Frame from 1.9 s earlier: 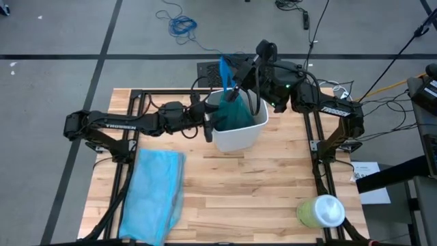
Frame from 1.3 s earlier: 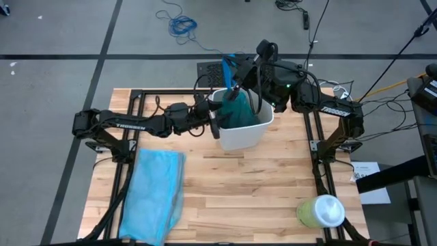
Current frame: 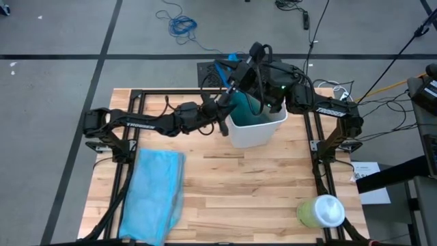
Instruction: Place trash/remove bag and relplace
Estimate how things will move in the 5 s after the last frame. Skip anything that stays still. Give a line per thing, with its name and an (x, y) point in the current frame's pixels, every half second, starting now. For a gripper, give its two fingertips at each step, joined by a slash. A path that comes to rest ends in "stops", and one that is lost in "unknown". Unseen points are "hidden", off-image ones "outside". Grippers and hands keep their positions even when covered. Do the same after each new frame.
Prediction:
green trash bag with blue drawstrings: (247, 109) (244, 108) (240, 108) (233, 107) (223, 106) (215, 105) (215, 107) (216, 109) (216, 105) (220, 82) (238, 52)
white plastic bin: (254, 115) (252, 115) (249, 115) (242, 116) (230, 118) (221, 120) stops
robot's left gripper: (237, 106)/(237, 106) (236, 112)/(236, 112) (230, 110)/(230, 110) (217, 105)/(217, 105) (204, 97)/(204, 97) (195, 92)/(195, 92) (198, 89)/(198, 89) (200, 89)/(200, 89) (196, 86)/(197, 88) (174, 75)/(177, 82) (175, 76)/(178, 83)
robot's right gripper: (217, 59)/(217, 59) (229, 39)/(229, 39) (231, 45)/(233, 43) (246, 46)/(250, 41) (242, 77)/(243, 72) (220, 97)/(223, 87) (199, 100)/(202, 85) (186, 104)/(187, 93) (190, 90)/(190, 90) (198, 55)/(198, 55) (236, 16)/(236, 16)

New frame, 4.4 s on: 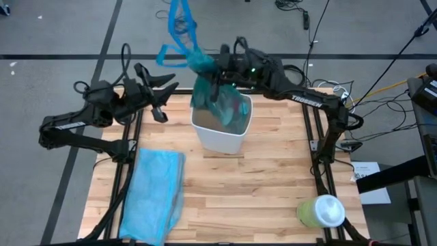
green trash bag with blue drawstrings: (216, 90) (235, 50) (252, 61) (267, 74) (279, 93) (280, 105) (275, 110) stops
robot's left gripper: (176, 76)/(179, 83) (175, 75)/(178, 82) (177, 78)/(180, 84) (177, 78)/(180, 85) (177, 79)/(180, 85) (178, 80)/(181, 87) (179, 81)/(182, 88) (179, 82)/(182, 88) (180, 84)/(183, 91) stops
robot's right gripper: (194, 66)/(194, 66) (231, 15)/(231, 15) (254, 30)/(254, 30) (255, 47)/(255, 47) (280, 68)/(280, 68) (280, 84)/(280, 84) (288, 96)/(288, 96) (276, 108)/(276, 108) (276, 114)/(276, 114) (280, 110)/(282, 109) (283, 107)/(293, 101)

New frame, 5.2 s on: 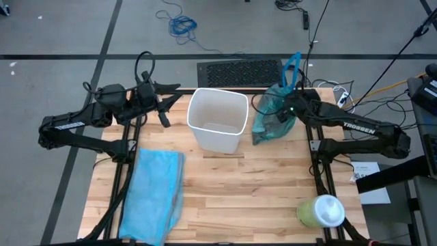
light blue trash bag: (153, 195) (153, 195) (153, 195) (153, 195) (153, 195) (153, 195) (153, 195) (152, 195) (155, 192) (163, 186) (171, 179)
robot's left gripper: (181, 85)/(184, 92) (178, 84)/(181, 91) (176, 117)/(176, 118) (176, 155)/(176, 156) (176, 175)/(176, 176) (172, 177)/(175, 182) (177, 179)/(180, 185) (176, 180)/(177, 182) (172, 176)/(172, 176) (173, 151)/(173, 151) (172, 141)/(172, 141)
robot's right gripper: (283, 104)/(295, 96) (282, 92)/(294, 82) (263, 103)/(266, 98) (263, 104)/(265, 99) (263, 105)/(266, 99) (263, 105)/(266, 100) (264, 106)/(266, 100) (264, 107)/(266, 101) (263, 108)/(265, 102) (247, 133)/(247, 126) (225, 155)/(226, 141)

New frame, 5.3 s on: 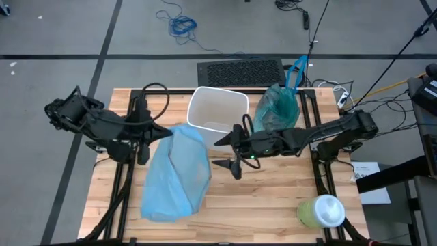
light blue trash bag: (176, 176) (182, 171) (186, 163) (194, 128) (206, 87) (218, 71) (228, 65) (238, 61) (243, 79) (252, 77) (256, 73)
robot's left gripper: (172, 134)/(172, 134) (173, 129)/(173, 129) (174, 127)/(174, 127) (166, 99)/(166, 99) (166, 59)/(166, 59) (169, 35)/(169, 35) (171, 32)/(171, 32) (181, 45)/(184, 48) (207, 60)/(207, 60) (217, 103)/(217, 103) (228, 108)/(228, 108)
robot's right gripper: (212, 161)/(215, 145) (198, 164)/(201, 150) (199, 148)/(199, 148) (215, 98)/(215, 98) (239, 41)/(239, 41) (256, 12)/(256, 12) (255, 12)/(255, 12) outside (272, 14)/(272, 14) outside outside

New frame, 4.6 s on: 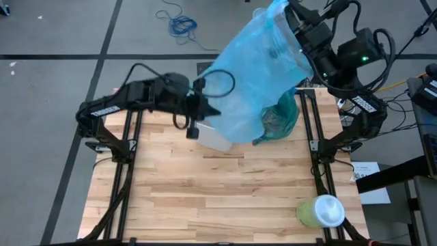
light blue trash bag: (254, 75) (257, 72) (248, 73) (242, 73) (242, 70) (240, 71) (238, 71) (234, 78) (232, 72) (228, 77) (225, 81)
robot's left gripper: (219, 112)/(219, 112) (223, 97)/(223, 97) (203, 85)/(203, 85) (231, 119)/(231, 119) (220, 92)/(220, 92) (209, 99)/(209, 99) (209, 103)/(209, 103) (224, 124)/(224, 124) (217, 116)/(217, 116) (207, 115)/(207, 115) (223, 118)/(223, 118)
robot's right gripper: outside outside outside outside outside (269, 1)/(269, 1) (266, 4)/(266, 4) (253, 11)/(253, 11) (260, 5)/(260, 5) (251, 17)/(251, 17) (247, 24)/(247, 24)

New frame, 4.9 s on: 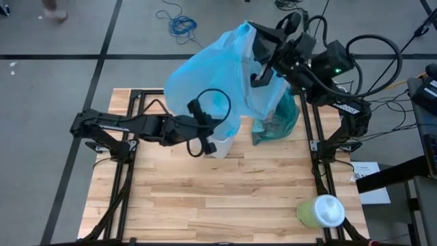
white plastic bin: (210, 122) (208, 120) (203, 119) stops
light blue trash bag: (225, 81) (229, 80) (221, 89) (217, 93) (216, 99) (218, 105) (227, 107) (228, 112) (226, 112) (224, 109) (224, 107)
robot's left gripper: (221, 120)/(221, 120) (221, 120)/(221, 120) (219, 120)/(219, 120) (208, 117)/(208, 117) (173, 95)/(173, 95) (155, 89)/(155, 89) (192, 99)/(192, 99) (202, 109)/(202, 109) (195, 103)/(195, 103) (188, 97)/(188, 97) (203, 108)/(203, 108)
robot's right gripper: (248, 23)/(248, 23) (240, 30)/(240, 30) (227, 45)/(227, 45) (225, 59)/(225, 59) (219, 69)/(219, 69) (220, 75)/(220, 75) (224, 76)/(224, 76) (216, 80)/(216, 80) (197, 90)/(197, 90) (203, 76)/(203, 76) (200, 72)/(200, 72)

